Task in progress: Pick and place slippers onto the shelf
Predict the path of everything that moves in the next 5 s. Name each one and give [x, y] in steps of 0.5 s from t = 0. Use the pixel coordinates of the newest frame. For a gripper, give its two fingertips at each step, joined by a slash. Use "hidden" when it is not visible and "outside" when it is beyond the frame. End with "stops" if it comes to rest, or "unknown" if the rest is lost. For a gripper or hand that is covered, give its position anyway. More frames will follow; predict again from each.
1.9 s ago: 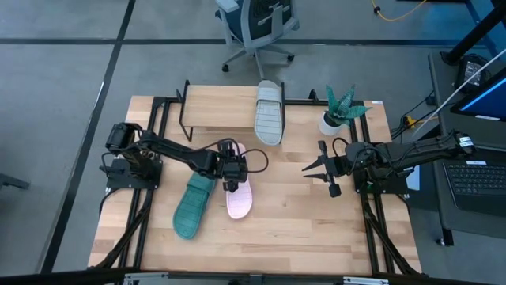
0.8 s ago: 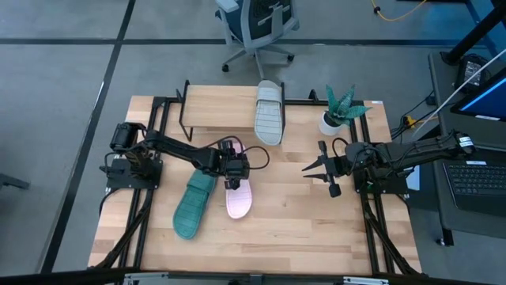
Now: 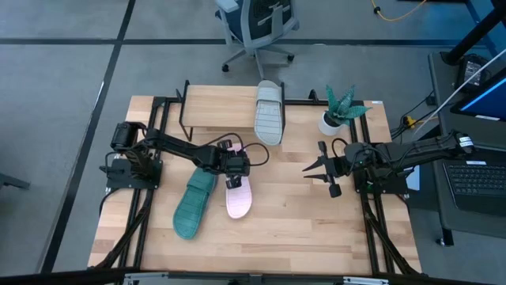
pink slipper: [238, 180] [238, 180] [238, 180] [237, 180] [235, 178] [233, 173] [231, 165] [229, 156] [231, 139] [232, 123] [233, 111]
robot's left gripper: [236, 158]/[238, 164] [237, 160]/[238, 164] [237, 162]/[237, 162] [237, 162]/[237, 162] [237, 158]/[237, 158] [234, 152]/[234, 152] [230, 142]/[230, 143] [229, 133]/[229, 133] [235, 116]/[236, 117] [232, 99]/[232, 100] [234, 89]/[234, 89]

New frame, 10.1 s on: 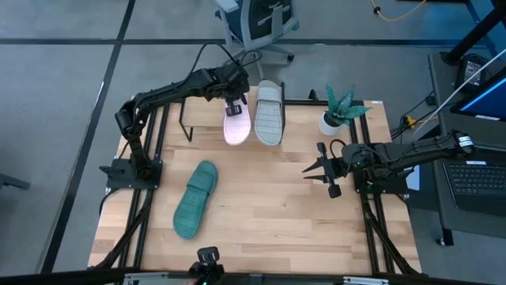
robot's left gripper: [237, 92]/[237, 92] [237, 91]/[238, 95] [236, 89]/[238, 96] [237, 90]/[238, 98] [237, 87]/[239, 98] [235, 92]/[237, 103] [231, 118]/[232, 130] [221, 145]/[222, 158] [216, 153]/[217, 165] stops
robot's right gripper: [304, 178]/[302, 173] [304, 178]/[302, 173] [304, 178]/[302, 173] [304, 178]/[302, 173] [304, 178]/[302, 173] [304, 178]/[302, 173] [304, 178]/[302, 173] [309, 177]/[308, 171] [323, 168]/[321, 162] [324, 167]/[323, 161] [317, 171]/[317, 166]

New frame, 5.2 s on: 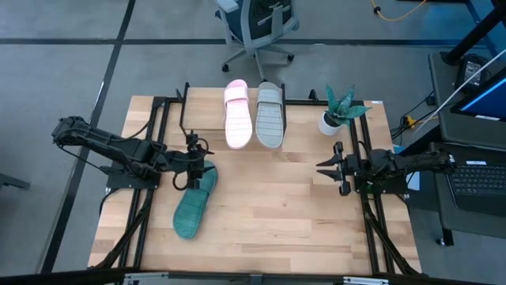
robot's left gripper: [215, 154]/[215, 166] [206, 164]/[205, 176] [201, 182]/[200, 194] [198, 183]/[197, 195] [197, 179]/[197, 190] [198, 179]/[199, 189] [199, 178]/[200, 188] [199, 178]/[199, 189] [201, 179]/[200, 190] [200, 179]/[200, 189] [200, 183]/[200, 187]

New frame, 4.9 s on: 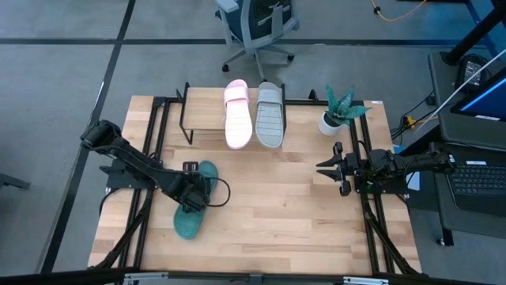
green slipper: [196, 199] [195, 199] [195, 199] [195, 198] [192, 192] [193, 178] [197, 157] [202, 136] [203, 123] [205, 115] [204, 113]
robot's left gripper: [200, 182]/[200, 187] [200, 183]/[200, 184] [200, 183]/[200, 184] [199, 182]/[199, 182] [193, 173]/[193, 174] [195, 157]/[195, 157] [197, 137]/[197, 137] [199, 115]/[199, 116] [201, 99]/[201, 99] [202, 96]/[202, 96] [199, 94]/[199, 94]

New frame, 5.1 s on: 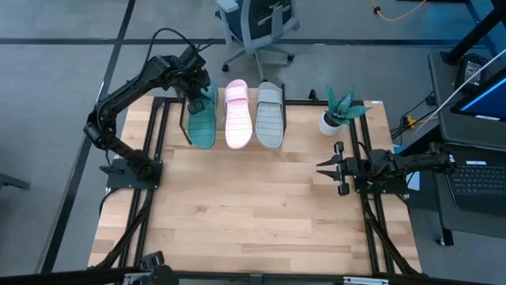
robot's left gripper: [200, 95]/[200, 95] [202, 96]/[202, 96] [202, 96]/[202, 97] [202, 94]/[203, 97] [202, 94]/[203, 97] [202, 93]/[203, 96] [204, 92]/[205, 94] [203, 90]/[206, 97] [201, 88]/[204, 97] [199, 89]/[201, 98] [196, 113]/[197, 123]

